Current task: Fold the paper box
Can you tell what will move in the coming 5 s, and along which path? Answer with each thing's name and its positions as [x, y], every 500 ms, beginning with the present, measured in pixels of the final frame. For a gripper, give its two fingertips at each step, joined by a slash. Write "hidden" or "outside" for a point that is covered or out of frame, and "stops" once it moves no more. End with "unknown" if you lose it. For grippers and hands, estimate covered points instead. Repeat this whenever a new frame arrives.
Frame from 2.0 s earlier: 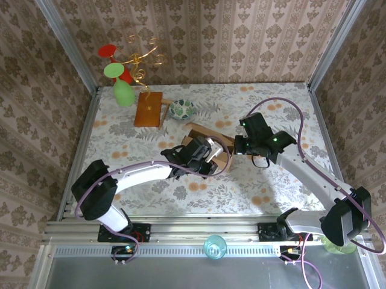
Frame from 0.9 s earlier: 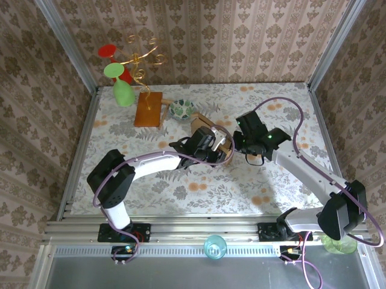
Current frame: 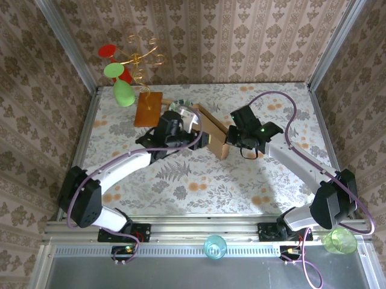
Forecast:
brown cardboard box: [210, 131] [210, 131] [210, 131] [211, 132] [211, 133] [211, 134] [213, 135] [214, 135] [215, 135] [216, 136] [217, 138]
robot's left gripper: [203, 134]/[210, 137] [174, 106]/[182, 109] [190, 111]/[197, 117] [192, 111]/[198, 116] [194, 113]/[197, 115] [189, 120]/[192, 120] [191, 123]/[194, 121] [191, 123]/[194, 121] [193, 125]/[196, 123] [193, 126]/[197, 124] [193, 129]/[199, 127]
robot's right gripper: [231, 138]/[232, 138] [231, 138]/[231, 138] [230, 138]/[231, 138] [230, 138]/[230, 138] [230, 136]/[230, 137] [230, 136]/[231, 136] [234, 135]/[235, 135] [236, 134]/[236, 134] [238, 133]/[238, 133] [240, 133]/[240, 133] [241, 133]/[241, 133]

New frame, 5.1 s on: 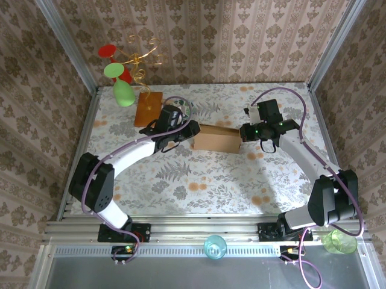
robot's left gripper: [193, 131]/[199, 128] [182, 120]/[189, 121] [187, 130]/[194, 135] [187, 128]/[194, 133] [183, 122]/[191, 128] [191, 124]/[194, 127] [192, 126]/[193, 126] [191, 129]/[192, 129] stops

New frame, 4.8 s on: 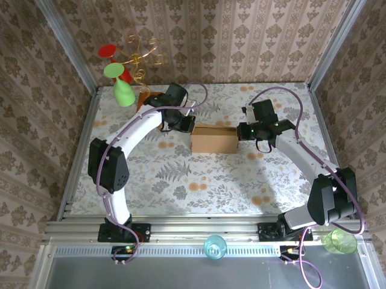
brown cardboard box: [214, 138] [214, 138] [214, 138] [214, 139] [215, 140] [218, 142] [221, 143] stops
robot's right gripper: [238, 132]/[238, 132] [238, 132]/[238, 132] [238, 132]/[238, 132] [238, 133]/[238, 133] [238, 133]/[238, 133] [235, 134]/[242, 137] [238, 130]/[246, 136] [244, 135]/[250, 138] [243, 137]/[248, 138] [247, 136]/[247, 136] [247, 137]/[247, 137]

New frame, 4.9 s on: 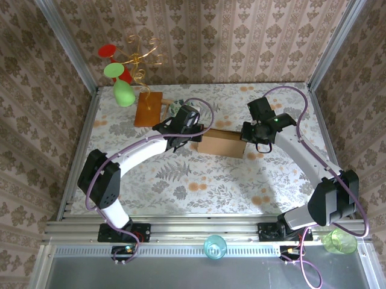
robot's left gripper: [199, 131]/[199, 131] [199, 131]/[199, 131] [194, 136]/[206, 136] [190, 133]/[200, 129] [191, 136]/[197, 126] [199, 138]/[203, 127] [199, 141]/[202, 132] [199, 141]/[202, 134] stops
robot's right gripper: [247, 136]/[247, 136] [248, 138]/[248, 138] [248, 139]/[248, 139] [248, 139]/[248, 139] [248, 139]/[248, 139] [248, 139]/[248, 139] [248, 139]/[248, 139] [247, 140]/[249, 141] [246, 132]/[255, 137] [246, 141]/[250, 144] [247, 139]/[252, 144]

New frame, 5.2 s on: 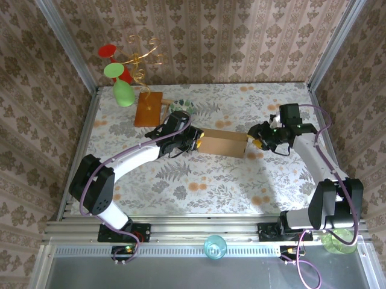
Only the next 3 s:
brown cardboard box: [223, 143] [223, 143] [220, 152] [217, 161] stops
robot's left gripper: [200, 141]/[202, 135] [200, 141]/[202, 135] [192, 143]/[196, 138] [164, 158]/[171, 152] [105, 157]/[128, 148] [113, 153]/[134, 151] [116, 142]/[136, 141]
robot's right gripper: [248, 135]/[253, 141] [248, 139]/[249, 141] [247, 145]/[248, 147] [247, 161]/[254, 164] [275, 142]/[298, 150] [261, 140]/[283, 141] [259, 134]/[280, 135]

